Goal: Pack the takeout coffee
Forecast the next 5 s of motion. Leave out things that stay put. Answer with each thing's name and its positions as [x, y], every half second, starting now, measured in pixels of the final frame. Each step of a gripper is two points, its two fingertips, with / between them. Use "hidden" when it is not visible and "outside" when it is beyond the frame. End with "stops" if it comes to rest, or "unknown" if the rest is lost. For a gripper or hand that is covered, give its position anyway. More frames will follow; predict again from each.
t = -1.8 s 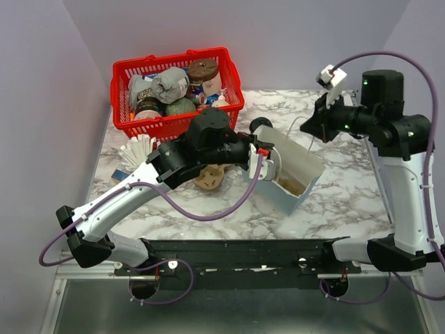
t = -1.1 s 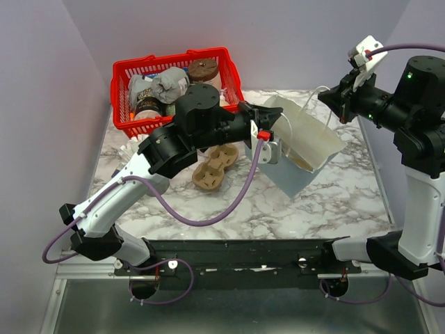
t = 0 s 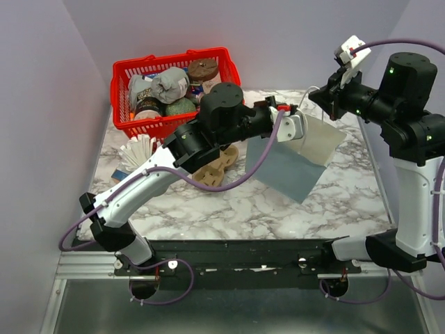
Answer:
light blue paper bag: [294, 152] [301, 147] [286, 163] [277, 173] [277, 173] [285, 170] [302, 163] [300, 171] [296, 179] [284, 195] [282, 203]
brown cardboard cup carrier: hidden [299, 157] hidden hidden hidden hidden [307, 161] [302, 172] [296, 183] [289, 190] [288, 193]
robot's left gripper: [298, 108]/[298, 108] [292, 129]/[292, 129] [286, 116]/[291, 146] [251, 133]/[254, 163] [239, 149]/[242, 178] [233, 145]/[238, 174] [231, 142]/[238, 170] [232, 139]/[240, 166] [230, 136]/[240, 162] stops
robot's right gripper: [311, 94]/[311, 94] [305, 110]/[305, 110] [297, 122]/[312, 108] [294, 132]/[312, 113] [293, 145]/[299, 135] [298, 143]/[298, 143] [318, 144]/[318, 144] [324, 153]/[324, 153] [319, 158]/[319, 158] [307, 181]/[307, 181] [302, 196]/[302, 196]

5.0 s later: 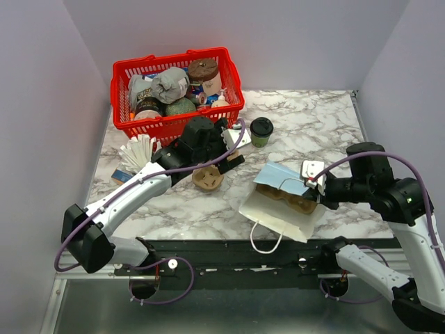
light blue paper bag: [282, 203] [293, 191] [305, 178] [315, 169] stops
robot's left gripper: [229, 136]/[239, 160] [232, 135]/[243, 158] [255, 102]/[266, 124] [265, 107]/[274, 126] [264, 113]/[273, 132] [260, 118]/[269, 136] [260, 121]/[269, 136] [262, 123]/[268, 135] [262, 124]/[270, 138] [265, 103]/[277, 121] [261, 115]/[274, 131]
robot's right gripper: [302, 196]/[302, 196] [301, 191]/[301, 191] [324, 161]/[324, 161] [347, 158]/[347, 158] [344, 157]/[344, 157] [342, 158]/[342, 158] [339, 158]/[339, 158] [338, 157]/[338, 157] stops

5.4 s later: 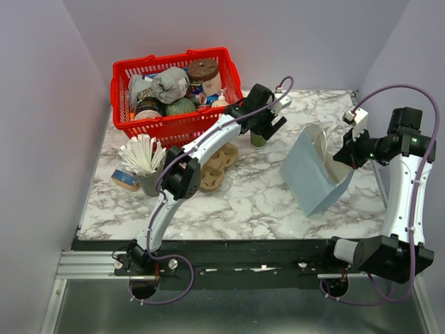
robot's left gripper: [259, 118]/[273, 133] [259, 123]/[270, 137] [259, 127]/[270, 141] [260, 124]/[269, 138] [261, 114]/[273, 131] [259, 119]/[271, 135] [258, 122]/[267, 135] [255, 127]/[263, 138] [254, 118]/[265, 136] [255, 106]/[268, 123] [248, 110]/[262, 126]

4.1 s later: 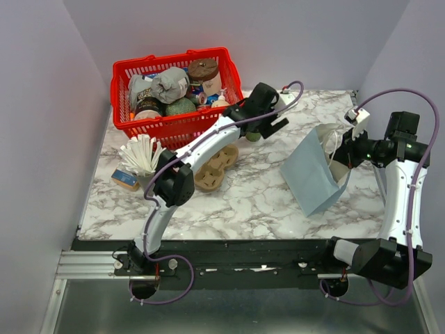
light blue paper bag: [316, 170] [316, 169] [316, 168] [316, 167] [316, 167] [315, 166] [317, 165] [320, 162] [321, 159] stops
robot's left gripper: [257, 109]/[269, 128] [252, 109]/[266, 125] [247, 112]/[261, 127] [248, 113]/[261, 127] [248, 123]/[259, 136] [250, 124]/[260, 137] [255, 124]/[265, 138] [262, 123]/[272, 140] [266, 118]/[278, 136] [264, 95]/[278, 115] [257, 111]/[268, 130]
robot's right gripper: [331, 155]/[331, 155] [332, 153]/[332, 153] [332, 152]/[332, 152] [331, 151]/[331, 151] [331, 153]/[331, 153] [331, 153]/[331, 153] [334, 151]/[334, 151] [349, 143]/[349, 143] [351, 140]/[353, 140] [350, 118]/[369, 111] [340, 121]/[358, 115]

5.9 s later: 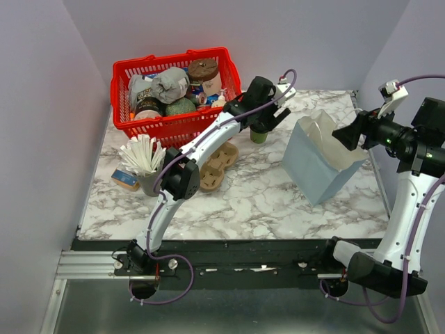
green coffee cup with black lid: [259, 129] [260, 129] [260, 129] [261, 130] [263, 130] [262, 128] [262, 129] [262, 129] [262, 129] [262, 130] [257, 141]
robot's left gripper: [262, 104]/[276, 121] [249, 100]/[265, 113] [252, 104]/[267, 118] [251, 113]/[264, 127] [252, 115]/[265, 129] [255, 110]/[270, 123] [256, 111]/[270, 124] [256, 113]/[270, 125] [256, 115]/[268, 127] [257, 115]/[269, 126] [254, 124]/[265, 137]

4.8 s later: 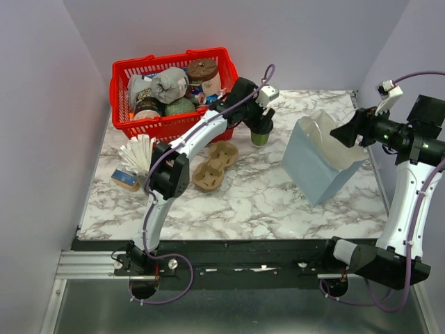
light blue paper bag: [323, 157] [323, 157] [323, 157] [323, 157] [323, 157] [323, 157] [322, 155] [302, 147] [292, 166] [291, 169] [291, 173]
green coffee cup with black lid: [261, 132] [248, 160] [245, 188] [246, 199] [246, 200] [246, 200] [247, 199] [240, 173] [232, 133] [256, 146] [279, 159]
brown cardboard cup carrier: hidden hidden hidden hidden hidden hidden hidden [301, 152] [290, 174] [290, 176] [289, 179]
robot's left gripper: [256, 117]/[267, 128] [246, 144]/[253, 159] [244, 177]/[245, 196] [247, 185]/[247, 205] [248, 187]/[247, 207] [248, 187]/[247, 207] [249, 185]/[247, 204] [237, 161]/[239, 182] [223, 104]/[234, 131] [260, 129]/[262, 158] [280, 145]/[275, 173]
robot's right gripper: [332, 131]/[347, 127] [334, 128]/[350, 122] [343, 133]/[363, 126] [346, 141]/[367, 136] [345, 140]/[365, 135] [345, 140]/[358, 136] [353, 142]/[353, 142] [325, 130]/[325, 130] [312, 142]/[312, 142] [308, 150]/[308, 150] [308, 151]/[308, 151]

